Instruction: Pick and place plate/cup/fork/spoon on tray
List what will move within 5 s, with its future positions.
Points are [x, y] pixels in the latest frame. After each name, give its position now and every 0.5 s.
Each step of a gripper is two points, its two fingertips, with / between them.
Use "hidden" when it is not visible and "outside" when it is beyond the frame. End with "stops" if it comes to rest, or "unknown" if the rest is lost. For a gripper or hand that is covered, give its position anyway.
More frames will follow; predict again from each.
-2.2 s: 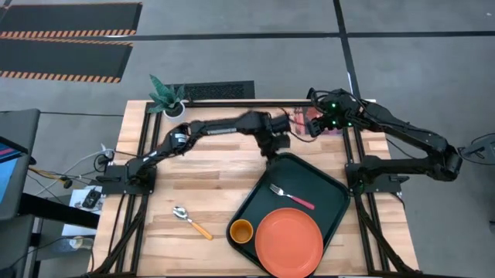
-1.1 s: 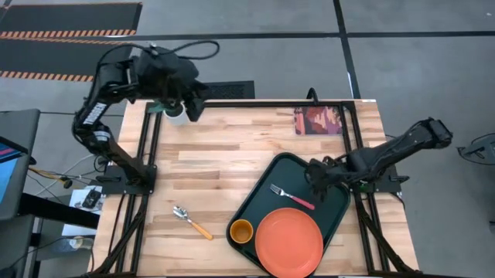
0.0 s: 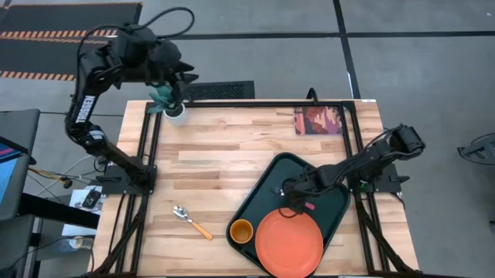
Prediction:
fork with pink handle: [292, 197] [292, 197] [293, 196] [297, 194] [306, 201] [307, 203] stops
robot's left gripper: [194, 69]/[198, 76] [187, 68]/[191, 74] [186, 69]/[191, 75] [186, 68]/[191, 75] [186, 68]/[191, 75] [186, 68]/[191, 75] [185, 70]/[190, 76] [184, 74]/[188, 80] [185, 71]/[190, 77] [196, 92]/[199, 99] [197, 151]/[201, 157]
robot's right gripper: [292, 199]/[296, 188] [291, 201]/[295, 190] [293, 199]/[296, 191] [297, 195]/[297, 193] [305, 199]/[306, 197] [313, 204]/[314, 202] [309, 207]/[312, 202] [308, 208]/[312, 201] [305, 206]/[310, 199] [302, 196]/[306, 189] [299, 197]/[303, 190]

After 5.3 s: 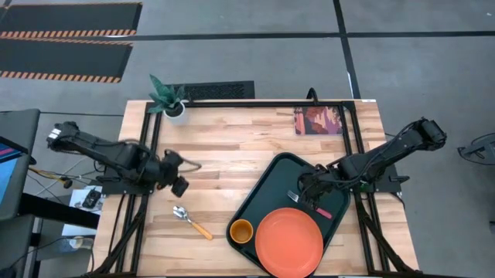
spoon with orange handle: [193, 222] [193, 222] [193, 223] [193, 222] [194, 210] [197, 192] [209, 152] [233, 148] [256, 148] [267, 143] [270, 137]
robot's left gripper: [182, 180]/[188, 185] [172, 200]/[182, 205] [174, 210]/[183, 215] [179, 211]/[181, 213] [182, 209]/[182, 209] [188, 176]/[188, 176] [192, 139]/[192, 139] [221, 135]/[221, 135] [246, 129]/[246, 129] [253, 127]/[253, 127] [253, 126]/[253, 126]
robot's right gripper: [299, 196]/[303, 189] [298, 194]/[302, 187] [298, 194]/[302, 187] [298, 194]/[302, 187] [298, 193]/[302, 186] [288, 188]/[292, 181] [266, 167]/[268, 161] [264, 137]/[266, 130] [257, 146]/[261, 137] [261, 144]/[266, 134] [264, 140]/[270, 131]

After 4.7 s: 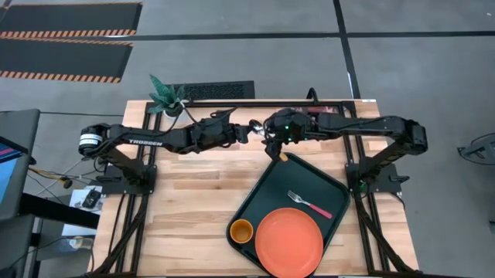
spoon with orange handle: [268, 140] [271, 136] hidden [314, 177] [314, 185] [314, 189] stops
robot's left gripper: [253, 126]/[253, 126] [253, 126]/[253, 126] [251, 128]/[252, 128] [241, 123]/[246, 125] [243, 128]/[248, 129] [243, 128]/[247, 130] [243, 128]/[247, 130] [234, 124]/[237, 127] [202, 112]/[203, 120] [201, 138]/[199, 145] [202, 151]/[201, 157]
robot's right gripper: [263, 141]/[269, 131] [265, 138]/[268, 133] [280, 135]/[281, 134] [309, 176]/[311, 175] [310, 190]/[312, 188] [309, 193]/[311, 191] [309, 194]/[312, 190] [302, 187]/[306, 182] [310, 149]/[309, 141] [318, 151]/[316, 145] [312, 152]/[312, 146]

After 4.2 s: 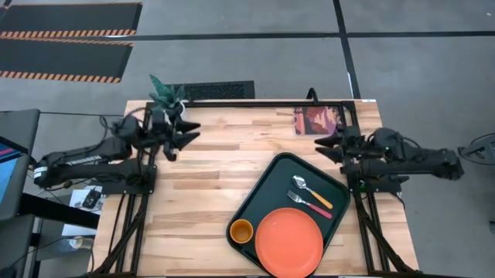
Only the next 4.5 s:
robot's left gripper: [200, 123]/[199, 131] [201, 146]/[200, 152] [194, 155]/[190, 163] [190, 148]/[190, 155] [193, 151]/[193, 158] stops
robot's right gripper: [315, 148]/[315, 140] [313, 153]/[312, 147] [313, 152]/[312, 146] [310, 155]/[310, 149] stops

